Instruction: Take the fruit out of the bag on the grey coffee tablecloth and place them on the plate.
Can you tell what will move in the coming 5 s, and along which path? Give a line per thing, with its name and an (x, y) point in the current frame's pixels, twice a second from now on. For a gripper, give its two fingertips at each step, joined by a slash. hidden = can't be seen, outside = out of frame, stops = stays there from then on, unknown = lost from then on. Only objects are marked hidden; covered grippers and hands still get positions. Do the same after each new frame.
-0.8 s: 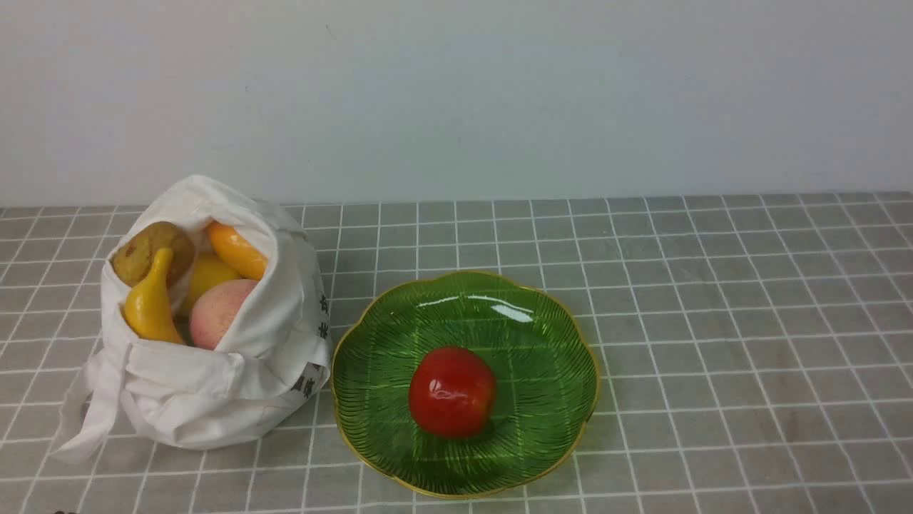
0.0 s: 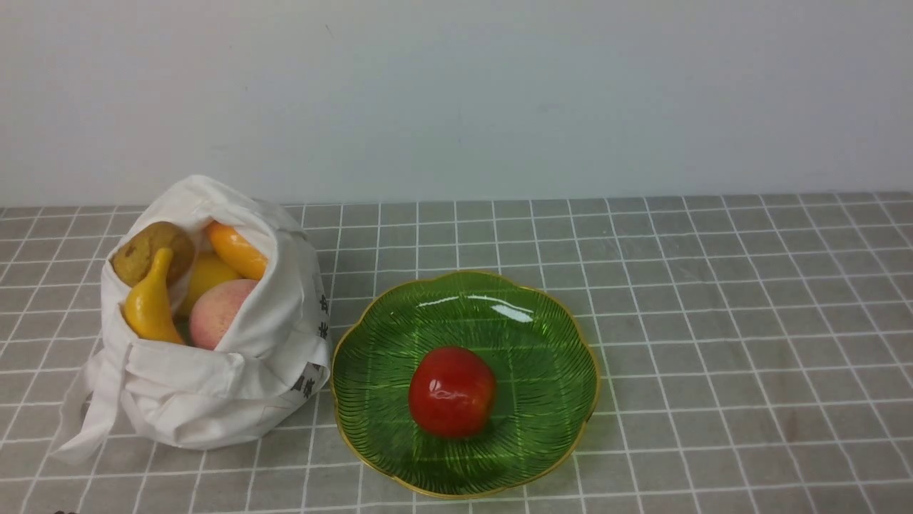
yellow banana: (171, 340) (171, 340) (171, 340) (171, 340) (171, 340) (171, 337) (173, 328) (169, 302) (161, 276) (151, 268) (144, 266)
pink peach: (228, 317) (228, 317) (228, 317) (228, 317) (228, 317) (227, 315) (227, 306) (228, 279) (236, 249) (248, 242) (253, 255)
brown pear: (154, 256) (154, 256) (154, 256) (154, 256) (154, 256) (155, 256) (161, 255) (165, 242) (167, 228) (172, 226) (178, 237)
orange fruit: (238, 250) (238, 250) (238, 250) (238, 250) (238, 250) (236, 248) (236, 243) (239, 230) hidden hidden hidden
robot's left gripper: outside (90, 496)/(90, 496) outside (100, 277)/(100, 277) (159, 268)/(159, 268) (135, 261)/(182, 268) (153, 276)/(182, 281) (132, 236)/(163, 241) (121, 190)/(154, 196) (95, 186)/(129, 195) (62, 163)/(100, 172)

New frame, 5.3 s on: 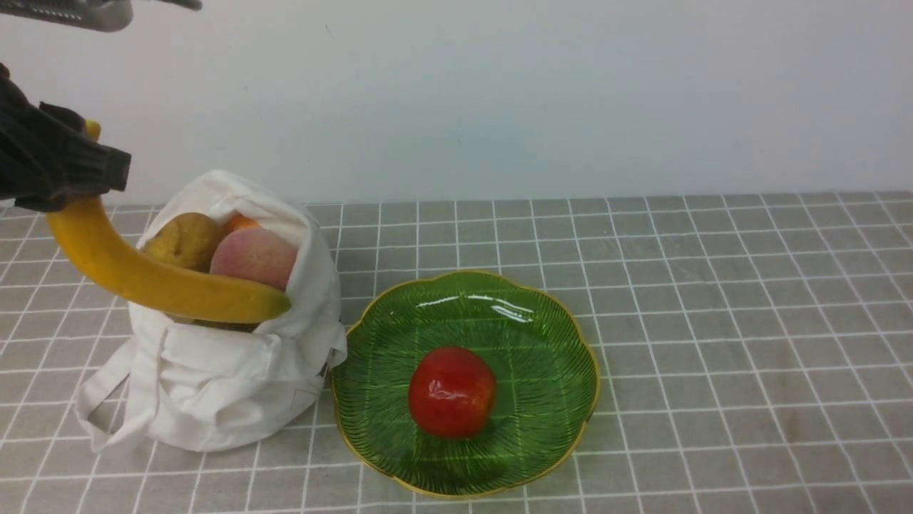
yellow banana: (144, 266) (304, 226) (353, 271) (402, 317) (451, 363) stops
robot's left gripper: (65, 165)/(103, 173) (202, 123)/(233, 122) (368, 181)/(393, 185) (383, 244)/(427, 252) (353, 170)/(373, 178) (124, 144)/(124, 144) (17, 380)/(17, 380) outside (13, 513)/(13, 513) outside outside

